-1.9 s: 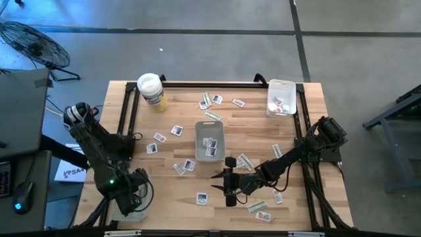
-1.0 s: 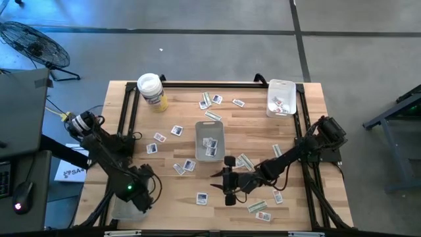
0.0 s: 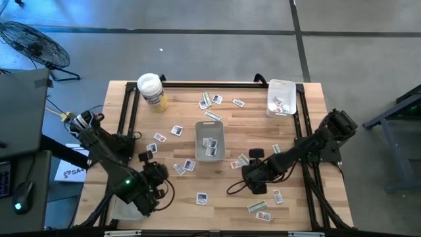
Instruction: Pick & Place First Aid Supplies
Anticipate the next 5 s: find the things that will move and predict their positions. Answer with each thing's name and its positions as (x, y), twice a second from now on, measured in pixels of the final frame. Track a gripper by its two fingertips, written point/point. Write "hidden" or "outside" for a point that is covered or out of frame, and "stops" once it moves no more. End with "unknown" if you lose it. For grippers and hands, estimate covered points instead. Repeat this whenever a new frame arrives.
green-printed bandage strip: (246, 162) (246, 162) (246, 162) (246, 163) (246, 163) (246, 163) (246, 163) (246, 163) (247, 162) (240, 167) (233, 175)
small white ointment packet: (237, 165) (237, 165) (237, 165) (237, 165) (237, 165) (237, 165) (237, 165) (237, 165) (237, 165) (232, 163) (228, 162)
robot's left gripper: (164, 166)/(165, 170) (164, 165)/(166, 169) (167, 167)/(168, 171) (168, 168)/(169, 172) (169, 169)/(170, 173) (169, 168)/(170, 172) (169, 168)/(171, 172) (169, 168)/(171, 172) (171, 166)/(172, 170) (180, 166)/(181, 171) (211, 164)/(212, 174)
robot's right gripper: (250, 174)/(249, 168) (253, 170)/(253, 164) (251, 172)/(250, 166) (249, 171)/(249, 170) (250, 174)/(249, 170) (249, 173)/(249, 171) (248, 174)/(248, 172) (248, 175)/(248, 173) (250, 172)/(250, 172) (242, 174)/(242, 174) (237, 182)/(237, 182)

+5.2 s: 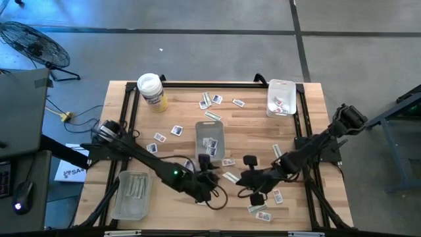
green-printed bandage strip: (232, 178) (232, 181) (224, 182) (202, 182) hidden hidden hidden hidden hidden hidden hidden
robot's left gripper: (220, 168)/(220, 178) (230, 174)/(229, 183) (227, 184)/(227, 184) (188, 184)/(188, 184) (125, 189)/(125, 189) (125, 189)/(125, 189) (127, 183)/(129, 185) (128, 186)/(130, 189) (149, 190)/(150, 194) (162, 182)/(163, 186) (162, 181)/(163, 185)
robot's right gripper: (236, 184)/(236, 184) (234, 187)/(234, 187) (233, 184)/(233, 184) (230, 194)/(229, 188) (228, 187)/(227, 180) (228, 186)/(227, 180) (228, 186)/(227, 180) (229, 185)/(228, 179) (265, 160)/(268, 155) (286, 161)/(287, 157) (285, 161)/(285, 158)

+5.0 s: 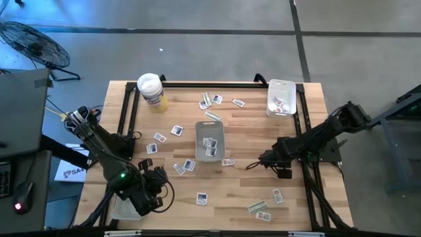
green-printed bandage strip: hidden hidden hidden hidden hidden hidden (236, 188) (223, 188) (210, 188) hidden hidden
robot's left gripper: (162, 181)/(163, 185) (164, 179)/(165, 183) (166, 177)/(167, 181) (183, 182)/(183, 186) (215, 182)/(214, 191) (235, 184)/(232, 193) (234, 184)/(231, 191) (229, 186)/(229, 186) (180, 184)/(180, 184) (124, 192)/(124, 192) (122, 185)/(122, 185)
robot's right gripper: (285, 161)/(285, 158) (283, 161)/(283, 158) (282, 161)/(282, 161) (266, 171)/(266, 171) (247, 190)/(247, 190) (247, 194)/(246, 194) (241, 194)/(241, 194) (239, 193)/(239, 192) (236, 189)/(234, 180) (232, 180)/(231, 172) (231, 180)/(230, 171)

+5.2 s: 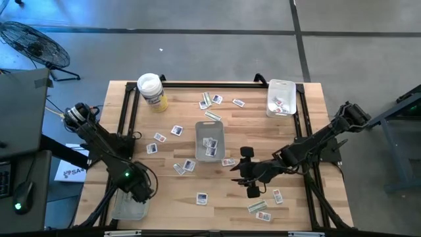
robot's left gripper: (125, 185)/(125, 185) (127, 184)/(129, 185) (141, 183)/(143, 185) (156, 156)/(158, 158) (166, 144)/(167, 146) (162, 139)/(164, 141) (170, 146)/(171, 147) (167, 146)/(168, 147) (170, 146)/(171, 148) (170, 151)/(171, 153) (170, 147)/(171, 153)

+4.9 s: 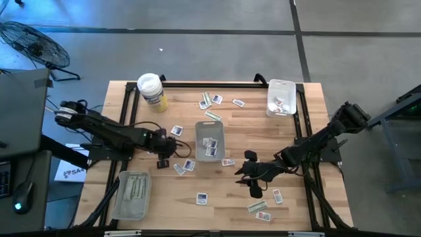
robot's left gripper: (170, 148)/(170, 153) (171, 149)/(171, 153) (169, 151)/(169, 152) (174, 152)/(174, 152) (176, 158)/(176, 158) (175, 155)/(175, 160) (175, 155)/(174, 161) (176, 155)/(176, 161) (174, 157)/(174, 158) (175, 156)/(175, 156) (181, 158)/(181, 158)

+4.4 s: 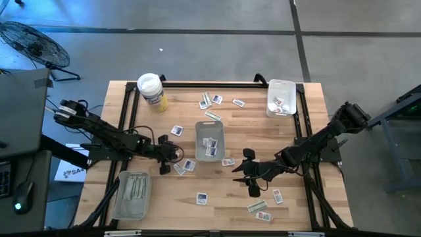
small white ointment packet: (178, 154) (182, 159) (188, 172) (194, 186) (196, 188) (196, 186) (195, 180) hidden (206, 165) hidden hidden
robot's left gripper: (174, 156)/(174, 156) (179, 157)/(179, 157) (188, 178)/(188, 178) (195, 196)/(195, 196) (197, 193)/(197, 193) (199, 188)/(199, 189) (200, 175)/(199, 185) (199, 171)/(199, 173) (195, 165)/(195, 166) (183, 144)/(183, 144) (189, 125)/(189, 125)
robot's right gripper: (233, 180)/(232, 173) (231, 179)/(231, 171) (220, 187)/(218, 179) (201, 193)/(199, 185) (198, 193)/(197, 188) (196, 188)/(196, 187) (196, 181)/(196, 181) (197, 178)/(197, 178) (199, 179)/(199, 179) (228, 136)/(228, 136) (267, 101)/(267, 101)

